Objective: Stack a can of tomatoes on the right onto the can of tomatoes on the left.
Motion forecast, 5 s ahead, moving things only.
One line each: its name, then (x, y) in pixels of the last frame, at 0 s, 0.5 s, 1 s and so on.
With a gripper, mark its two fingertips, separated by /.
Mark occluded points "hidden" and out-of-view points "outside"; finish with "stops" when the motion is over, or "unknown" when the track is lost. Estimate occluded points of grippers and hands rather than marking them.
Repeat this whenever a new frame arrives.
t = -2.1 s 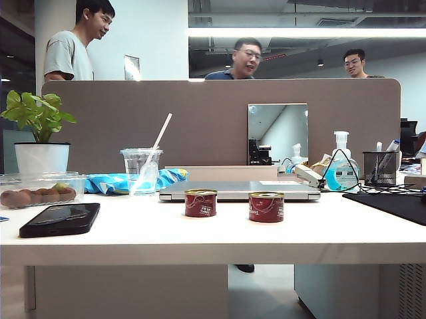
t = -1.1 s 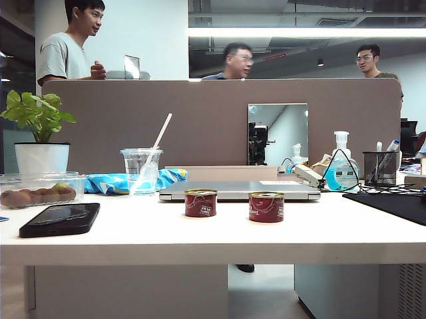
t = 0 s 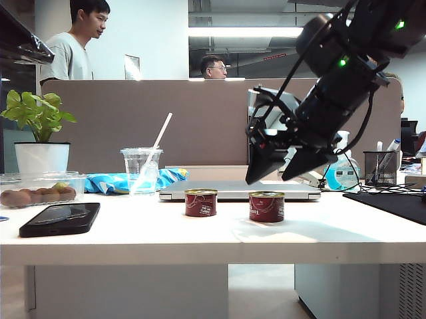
red tomato can: (266, 207) (266, 207) (262, 200) (251, 179) (212, 160) (200, 168) (202, 180) stops
robot's left gripper: (54, 60)/(54, 60) (53, 60)/(53, 60) (52, 66)/(52, 66) (52, 66)/(52, 66) (52, 65)/(52, 65) (52, 65)/(52, 65) (52, 65)/(52, 65) (52, 65)/(52, 65) (52, 65)/(52, 65) (39, 74)/(39, 74) (38, 75)/(38, 75)
robot's right gripper: (249, 180)/(284, 176) (250, 199)/(282, 194) (254, 198)/(276, 195) (243, 167)/(264, 165) (201, 150)/(221, 149) (190, 170)/(210, 168) (194, 173)/(214, 171) (192, 174)/(212, 172) (187, 147)/(219, 147) (230, 43)/(231, 43) outside

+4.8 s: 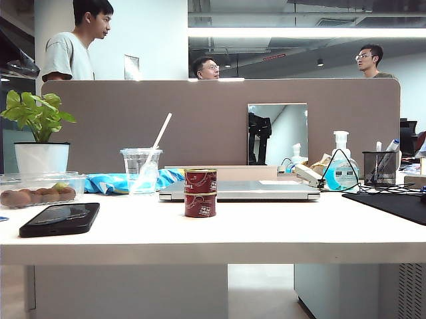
robot's left gripper: (38, 75)/(38, 75) (38, 75)/(38, 75) (38, 75)/(38, 75) (38, 75)/(38, 75) (38, 75)/(38, 75) (38, 75)/(38, 75) (38, 75)/(38, 75) (38, 74)/(38, 74) outside outside outside

